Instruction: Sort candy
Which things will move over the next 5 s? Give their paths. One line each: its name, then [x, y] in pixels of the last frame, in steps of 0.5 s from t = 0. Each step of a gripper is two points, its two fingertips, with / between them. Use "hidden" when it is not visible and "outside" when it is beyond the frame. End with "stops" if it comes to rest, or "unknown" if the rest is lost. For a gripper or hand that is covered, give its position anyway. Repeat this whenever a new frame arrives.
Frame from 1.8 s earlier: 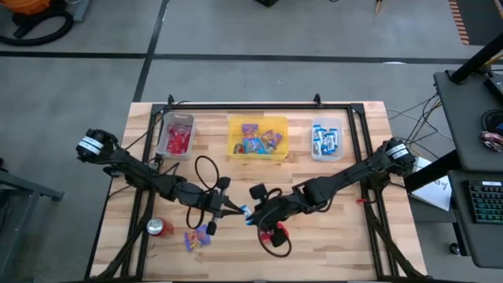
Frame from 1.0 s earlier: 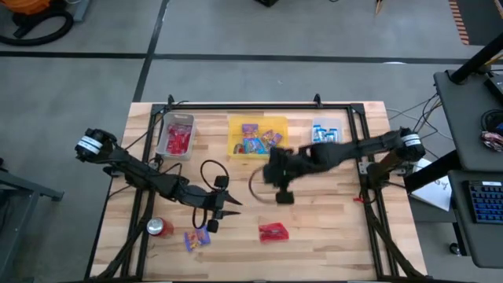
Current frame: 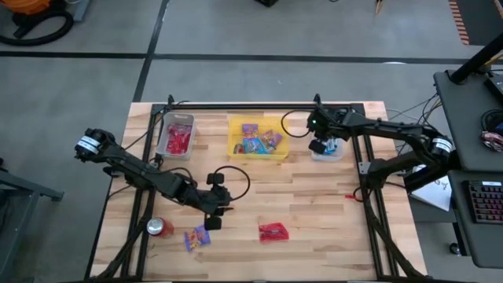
purple candy packet: [197, 237] [197, 237] [197, 237] [197, 237] [197, 237] [197, 237] [201, 234] [211, 222] [220, 201] [230, 180] [231, 179]
robot's left gripper: [233, 201]/[233, 208] [230, 205]/[230, 211] [214, 223]/[215, 229] [207, 229]/[208, 235] [201, 229]/[203, 238] [194, 226]/[196, 235] [194, 228]/[195, 231] [218, 214]/[218, 214] [229, 177]/[229, 177] stops
robot's right gripper: [318, 130]/[319, 129] [319, 128]/[323, 124] [299, 147]/[302, 143] [282, 184]/[284, 179] [278, 196]/[279, 190] [275, 198]/[276, 192] [275, 198]/[276, 192] [261, 200]/[262, 194] [244, 188]/[247, 179] [238, 181]/[241, 171] [236, 178]/[240, 168]

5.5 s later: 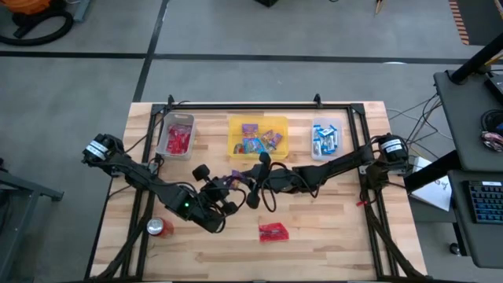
purple candy packet: [234, 179] [246, 159] [257, 138] [263, 130] [265, 131] stops
robot's left gripper: [234, 176]/[234, 176] [232, 176]/[235, 180] [227, 178]/[231, 184] [237, 208]/[238, 211] [232, 199]/[232, 202] [233, 196]/[234, 198] stops
robot's right gripper: [237, 176]/[238, 173] [240, 174]/[240, 174] [255, 138]/[255, 138] [263, 127]/[263, 126] [261, 127]/[266, 123] [253, 166]/[254, 160] [269, 214]/[268, 206] [276, 229]/[275, 218] [278, 236]/[279, 226] [279, 236]/[280, 225] [279, 230]/[280, 224]

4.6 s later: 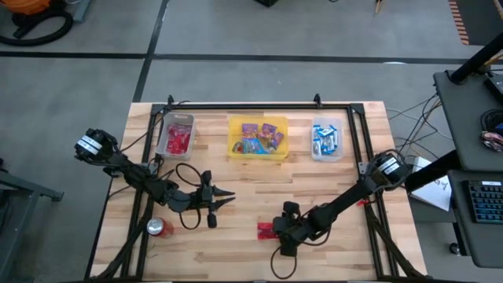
red candy packet: [271, 230] [270, 226] [262, 214] [255, 198] [249, 185] [246, 181] [244, 182] hidden hidden hidden hidden
robot's left gripper: [235, 194]/[235, 197] [235, 194]/[235, 197] [239, 194]/[239, 197] [241, 195]/[241, 198] [233, 191]/[233, 195] [241, 179]/[243, 190] [246, 181]/[246, 181] [246, 180]/[246, 180] [212, 148]/[212, 148] [180, 130]/[180, 130] [178, 131]/[179, 131]
robot's right gripper: [278, 235]/[279, 225] [279, 227]/[279, 224] [269, 213]/[269, 213] [257, 193]/[257, 193] [256, 183]/[256, 183] [252, 180]/[252, 180] [252, 181]/[252, 181] [251, 183]/[253, 177] [254, 177]/[257, 169] stops

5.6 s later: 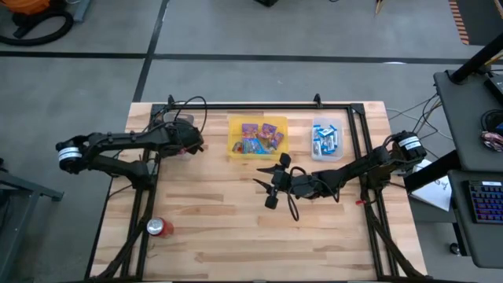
robot's left gripper: [177, 130]/[181, 133] [195, 137]/[198, 141] [203, 166]/[204, 170] [199, 158]/[199, 162] [198, 163]/[198, 167] [198, 163]/[198, 167] [199, 164]/[199, 168] [200, 168]/[200, 172] stops
robot's right gripper: [254, 178]/[257, 170] [254, 182]/[256, 173] [273, 168]/[274, 162] [294, 163]/[295, 157] [303, 161]/[304, 156] [310, 159]/[311, 155] [320, 159]/[320, 155] stops

